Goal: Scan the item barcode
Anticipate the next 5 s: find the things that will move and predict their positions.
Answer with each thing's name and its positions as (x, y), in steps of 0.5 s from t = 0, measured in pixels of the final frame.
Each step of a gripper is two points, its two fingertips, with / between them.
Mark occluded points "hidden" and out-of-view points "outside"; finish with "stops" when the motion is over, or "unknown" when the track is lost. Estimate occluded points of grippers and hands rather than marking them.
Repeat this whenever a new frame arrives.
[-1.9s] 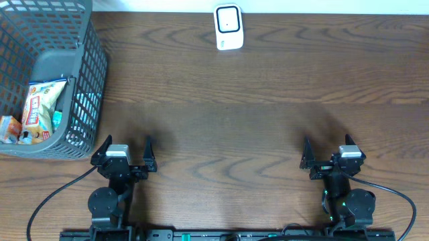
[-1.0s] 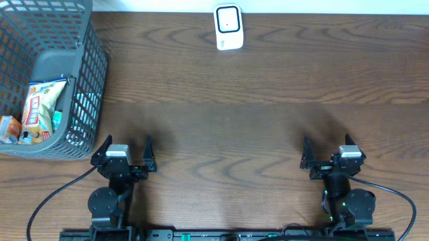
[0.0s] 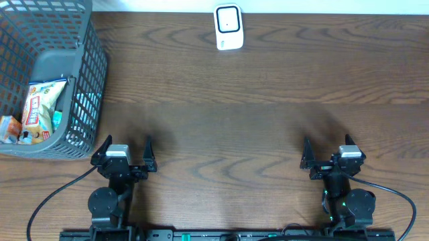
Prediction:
robot's left gripper: (112, 137)/(148, 138) (112, 137)/(148, 138) (114, 136)/(149, 137) (113, 128)/(150, 133) (126, 119)/(161, 125) (137, 111)/(170, 118) (129, 97)/(164, 96) (83, 47)/(123, 34) outside/(30, 20) (6, 91)/(40, 72) (19, 113)/(50, 100)

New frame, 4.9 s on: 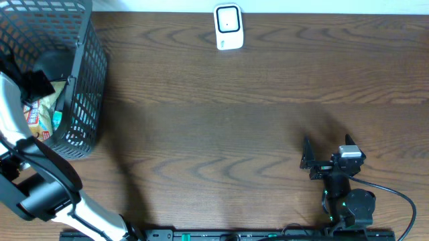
yellow snack bag with blue edges: (40, 112) (40, 112) (22, 83) (47, 50) (148, 48) (221, 89) (231, 103) (239, 114) stops
robot's left gripper: (14, 107)/(46, 93) (38, 120)/(52, 115) (28, 97)/(29, 96) (3, 38)/(4, 36) (168, 52)/(169, 52) (233, 107)/(234, 108) (230, 108)/(231, 108) (225, 109)/(232, 110) (226, 109)/(232, 110) (222, 109)/(238, 111) (216, 97)/(234, 98)

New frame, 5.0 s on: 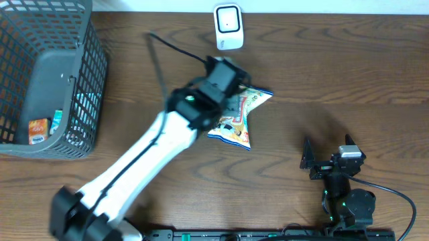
robot's left gripper: (213, 95)/(232, 96) (154, 73)/(177, 67) (115, 68)/(137, 58) (40, 71)/(62, 54) (8, 88)/(31, 63) outside/(19, 70) outside/(28, 75) outside/(18, 85) outside/(25, 94) stops

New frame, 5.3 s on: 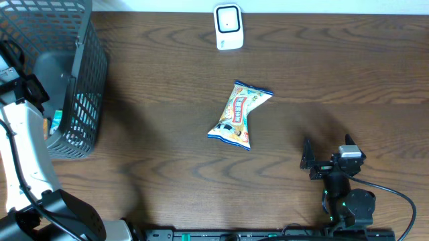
robot's left gripper: outside/(27, 93) outside/(28, 94) outside/(29, 93) (7, 105)/(36, 92) (8, 105)/(36, 92) (10, 105)/(38, 93) (9, 105)/(38, 93) (9, 105)/(38, 92) (9, 105)/(38, 92) (7, 103)/(35, 89) (17, 127)/(41, 112)

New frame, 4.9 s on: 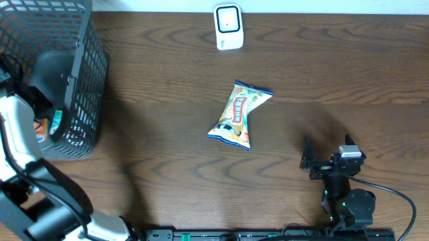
small orange packet: (38, 131) (38, 131) (38, 131) (42, 131) hidden (106, 35) (191, 63) (218, 87) (216, 92) stops
robot's left gripper: (12, 123)/(37, 107) (29, 133)/(54, 120) (31, 138)/(54, 124) (43, 131)/(45, 129) outside (94, 34)/(98, 32) (204, 68)/(208, 68) (211, 91)/(229, 92) (193, 70)/(224, 70) (22, 51)/(60, 27) outside/(31, 102)

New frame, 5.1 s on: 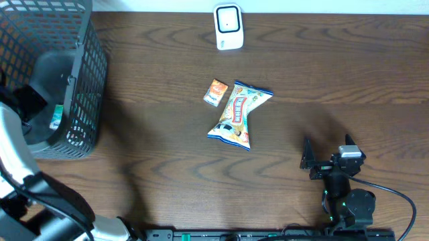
small teal packet: (58, 117) (58, 117) hidden hidden (8, 68) (55, 44) (162, 47) (213, 70) (216, 85) (219, 101) (219, 101)
robot's left gripper: (6, 128)/(37, 105) (30, 133)/(59, 114) (47, 129)/(71, 112) (65, 119)/(67, 118) (36, 94)/(38, 92) (25, 41)/(26, 38) (186, 53)/(189, 52) (222, 90)/(231, 89) (204, 78)/(225, 77) (34, 41)/(60, 25) (25, 118)/(50, 101)

